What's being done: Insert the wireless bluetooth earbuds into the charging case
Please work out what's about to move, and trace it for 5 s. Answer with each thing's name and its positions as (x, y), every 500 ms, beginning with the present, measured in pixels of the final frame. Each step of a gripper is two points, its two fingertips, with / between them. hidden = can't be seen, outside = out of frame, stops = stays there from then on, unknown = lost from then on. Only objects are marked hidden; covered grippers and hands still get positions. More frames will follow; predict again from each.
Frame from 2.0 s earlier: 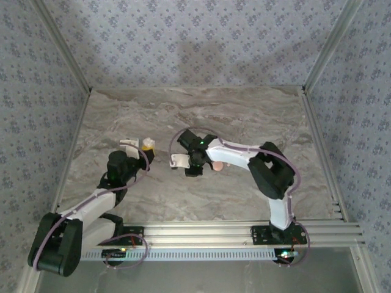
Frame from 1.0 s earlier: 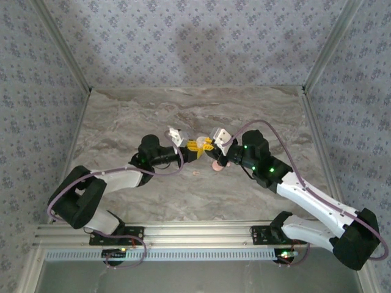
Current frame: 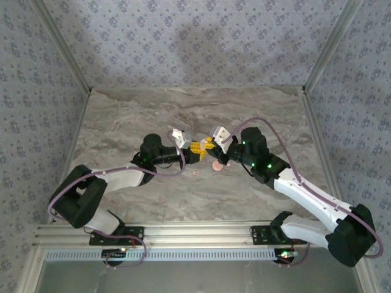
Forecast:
white charging case: (204, 145) (204, 145) (204, 145) (204, 146) (204, 148) (204, 150) (205, 152) (205, 154) (191, 138) (172, 133) (164, 141)
white earbud: (204, 143) hidden hidden hidden hidden hidden (206, 154) hidden hidden hidden hidden
robot's left gripper: (205, 149)/(206, 151) (205, 150)/(206, 152) (205, 150)/(206, 152) (205, 150)/(206, 153) (204, 149)/(205, 152) (202, 154)/(203, 157) (202, 156)/(203, 159) (202, 155)/(203, 158) (194, 142)/(195, 143) (165, 131)/(167, 130) (163, 145)/(166, 144)
robot's right gripper: (204, 144)/(206, 141) (205, 144)/(207, 141) (205, 145)/(207, 141) (203, 148)/(206, 142) (205, 147)/(210, 138) (211, 155)/(219, 134) (206, 166)/(209, 146) (212, 171)/(214, 155) (217, 153)/(227, 146) (216, 150)/(228, 150) (208, 147)/(220, 148)

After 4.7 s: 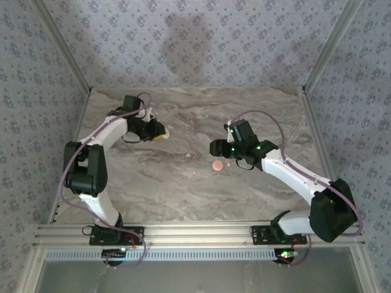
white charging case: (164, 133) (164, 146) (164, 148) (162, 148) (160, 149) (158, 150) (157, 150) (157, 150) (157, 150) hidden hidden
robot's left gripper: (163, 135)/(166, 134) (163, 149)/(165, 147) (163, 149)/(165, 147) (160, 149)/(164, 147) (158, 151)/(162, 148) (155, 152)/(161, 150) (150, 153)/(159, 150) (146, 144)/(155, 142) (149, 155)/(158, 154) stops
robot's right gripper: (212, 148)/(224, 149) (206, 146)/(218, 146) (205, 145)/(217, 145) (204, 143)/(217, 144) (204, 144)/(217, 145) (204, 145)/(217, 145) (203, 145)/(216, 146) (209, 151)/(222, 151) (214, 165)/(229, 164) (210, 168)/(224, 162) (215, 169)/(228, 158)

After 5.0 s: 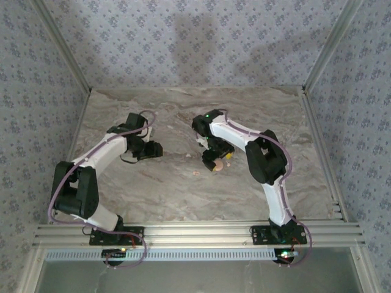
pink charging case: (218, 165) (218, 165) hidden hidden hidden hidden hidden hidden (193, 135) (197, 140) (198, 141)
robot's left gripper: (151, 156)/(160, 155) (151, 156)/(160, 154) (151, 156)/(160, 154) (159, 142)/(168, 143) (173, 140)/(180, 148) (180, 134)/(188, 143) (181, 132)/(187, 139) (184, 135)/(187, 139) (190, 137)/(192, 140) (198, 142)/(198, 146) (199, 144)/(199, 147)
robot's right gripper: (215, 169)/(228, 158) (214, 171)/(225, 161) (215, 169)/(223, 163) (210, 151)/(218, 148) (197, 133)/(203, 135) (184, 131)/(189, 132) (181, 134)/(186, 135) (180, 134)/(186, 135) (193, 137)/(203, 130) (209, 148)/(213, 133) (203, 148)/(203, 135)

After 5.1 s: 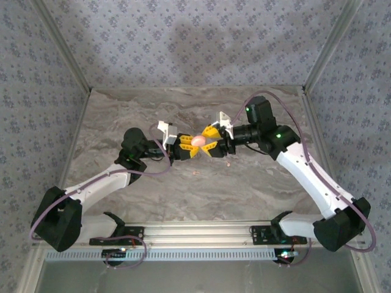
pink charging case: (198, 142) (201, 145) (203, 150) (199, 155) (197, 156) (197, 156) (197, 155) (197, 154) (197, 152) stops
robot's left gripper: (199, 144)/(199, 147) (199, 144)/(199, 150) (194, 146)/(194, 158) (196, 154)/(196, 164) (196, 157)/(196, 161) (196, 158)/(196, 162) (197, 156)/(197, 162) (197, 154)/(197, 161) stops
robot's right gripper: (202, 149)/(202, 137) (201, 146)/(201, 143) (207, 153)/(207, 149) (201, 157)/(201, 154) (200, 160)/(200, 154) (201, 161)/(201, 152) (200, 157)/(200, 154) (199, 155)/(199, 152) (200, 154)/(200, 150) (200, 154)/(201, 144) (204, 144)/(206, 132)

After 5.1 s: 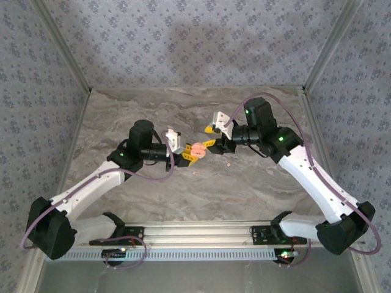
pink charging case: (198, 150) (195, 150) (183, 144) (163, 137) (155, 134) (155, 134) (157, 135) (168, 134) (184, 132) (194, 132) (200, 129)
robot's left gripper: (197, 154)/(197, 158) (193, 153)/(194, 156) (185, 149)/(187, 151) (163, 142)/(165, 142) (157, 139)/(160, 139) (157, 139)/(159, 139) (158, 140)/(160, 140) (168, 140)/(170, 141) (186, 138)/(188, 139) (195, 137)/(197, 138) (200, 136)/(201, 137)
robot's right gripper: (204, 144)/(206, 132) (212, 141)/(219, 133) (215, 166)/(224, 167) (195, 170)/(200, 159) (197, 177)/(196, 165) (195, 174)/(194, 166) (196, 171)/(195, 166) (205, 167)/(206, 163) (214, 164)/(216, 160) (220, 164)/(223, 161) (220, 161)/(223, 158)

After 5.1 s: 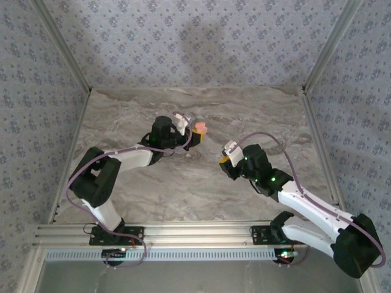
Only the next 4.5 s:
pink charging case: (201, 128) (205, 125) (206, 128) (210, 133) (215, 138) (215, 136) (214, 134) (213, 133) stops
pink earbud: hidden hidden hidden (223, 145) (221, 137) (218, 134) (217, 132) (215, 132) stops
robot's left gripper: (201, 134)/(203, 135) (205, 131)/(207, 132) (207, 135)/(208, 137) (209, 135)/(210, 137) (215, 143)/(215, 146) (214, 142)/(215, 145) (215, 139)/(215, 142) (214, 138)/(215, 141) stops
robot's right gripper: (220, 161)/(223, 158) (222, 160)/(225, 157) (225, 154)/(228, 152) (224, 149)/(227, 146) (221, 138)/(224, 135) (217, 135)/(220, 132) (216, 134)/(219, 131) (217, 131)/(219, 128) (215, 133)/(217, 129) (212, 130)/(215, 126)

